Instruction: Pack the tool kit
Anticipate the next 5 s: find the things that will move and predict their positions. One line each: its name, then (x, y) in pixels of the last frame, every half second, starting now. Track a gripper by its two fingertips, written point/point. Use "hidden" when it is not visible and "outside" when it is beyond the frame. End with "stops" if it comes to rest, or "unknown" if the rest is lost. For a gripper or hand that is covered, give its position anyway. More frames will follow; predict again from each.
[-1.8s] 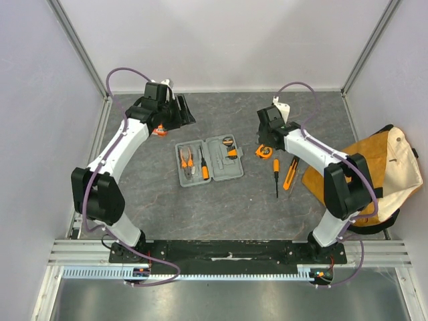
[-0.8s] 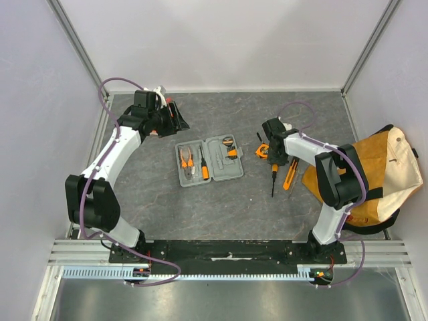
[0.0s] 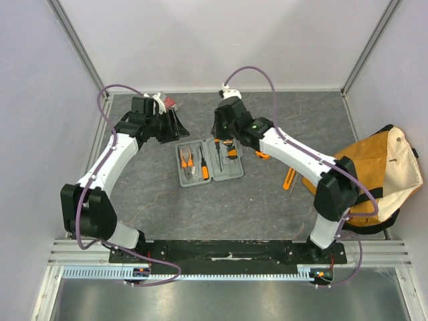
orange and black screwdriver: (218, 152) (203, 160) (198, 159) stops
robot's left gripper: (179, 137)/(188, 134) (172, 143)/(181, 139) (173, 145)/(182, 141) (175, 147)/(183, 144) (175, 147)/(184, 144) (175, 148)/(184, 144) (176, 148)/(184, 145) (187, 141)/(192, 139) (201, 141)/(203, 140) (200, 145)/(203, 144) (197, 142)/(201, 141)
robot's right gripper: (214, 131)/(218, 131) (198, 146)/(202, 146) (193, 145)/(196, 144) (193, 147)/(197, 147) (194, 145)/(198, 145) (193, 145)/(199, 145) (196, 147)/(203, 147) (204, 154)/(208, 154) (203, 170)/(205, 170) (200, 172)/(201, 172) (200, 175)/(200, 175)

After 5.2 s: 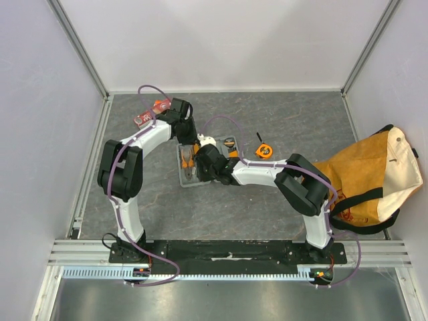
robot's left gripper: (195, 143)/(199, 142) (198, 147)/(199, 147) (198, 147)/(198, 147) (198, 147)/(198, 147) (200, 147)/(200, 147) (200, 147)/(200, 147) (200, 147)/(200, 147) (201, 147)/(201, 147) (202, 146)/(202, 146) (199, 135)/(204, 134) (169, 137)/(188, 132)
robot's right gripper: (198, 175)/(201, 174) (200, 174)/(202, 174) (202, 174)/(202, 174) (203, 174)/(203, 174) (203, 171)/(207, 171) (205, 166)/(205, 166) (206, 170)/(206, 170) (205, 172)/(205, 172) (206, 171)/(206, 171) (216, 147)/(224, 147) (264, 149)/(280, 153)

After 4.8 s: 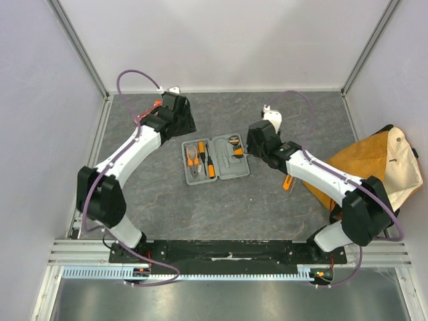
orange utility knife: (291, 173) (291, 173) (291, 173) (288, 171) (275, 164) (235, 158) (224, 162) (222, 159) stops
robot's left gripper: (180, 130)/(193, 127) (163, 145)/(183, 140) (165, 142)/(185, 138) (166, 143)/(186, 139) (167, 142)/(186, 138) (167, 143)/(187, 138) (171, 144)/(190, 140) (172, 145)/(191, 141) (173, 145)/(192, 142) (173, 145)/(192, 142) (179, 144)/(197, 141)
robot's right gripper: (248, 145)/(263, 147) (283, 165)/(298, 171) (287, 166)/(296, 170) (286, 168)/(292, 170) (274, 160)/(279, 161) (230, 152)/(235, 151) (219, 159)/(224, 158) (218, 157)/(223, 156) (218, 155)/(222, 154) (217, 155)/(224, 154) (219, 156)/(226, 155)

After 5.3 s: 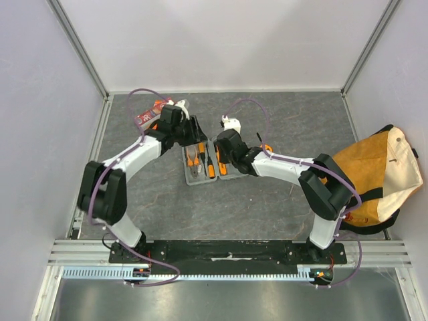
robot's left gripper: (199, 140)/(207, 138) (222, 138)/(224, 138) (219, 141)/(220, 141) (216, 142)/(217, 142) (217, 142)/(217, 142) (219, 142)/(219, 142) (219, 142)/(219, 142) (218, 136)/(221, 136) (224, 132)/(225, 132) (221, 146)/(221, 146) (220, 146)/(220, 146)
robot's right gripper: (220, 154)/(223, 153) (223, 164)/(225, 164) (224, 167)/(227, 166) (223, 167)/(225, 166) (221, 168)/(222, 168) (221, 168)/(222, 168) (220, 167)/(222, 167) (226, 156)/(235, 155) (230, 162)/(232, 162) (226, 170)/(227, 169) (224, 171)/(224, 170)

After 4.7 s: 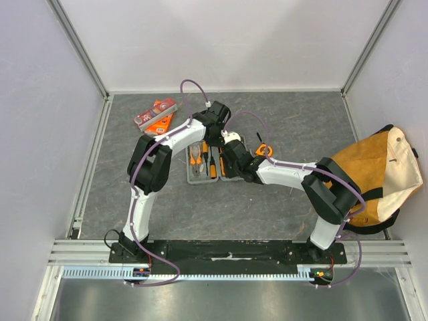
thin clear tester screwdriver: (294, 184) (294, 184) (294, 184) (294, 184) (294, 184) (294, 184) (294, 184) (293, 183) (282, 180) (258, 171) (235, 162)
robot's left gripper: (220, 146)/(220, 146) (221, 145)/(221, 145) (221, 144)/(221, 144) (221, 144)/(221, 144) (221, 143)/(226, 143) (196, 125)/(209, 122) (174, 142)/(187, 138) (179, 142)/(192, 138) (183, 142)/(195, 138) stops
robot's right gripper: (225, 170)/(226, 170) (223, 170)/(224, 170) (222, 169)/(222, 169) (224, 169)/(225, 168) (231, 159)/(236, 159) (277, 164)/(289, 167) (296, 175)/(305, 179) (292, 178)/(297, 180) (284, 175)/(284, 175) (238, 144)/(238, 144) (227, 150)/(227, 150)

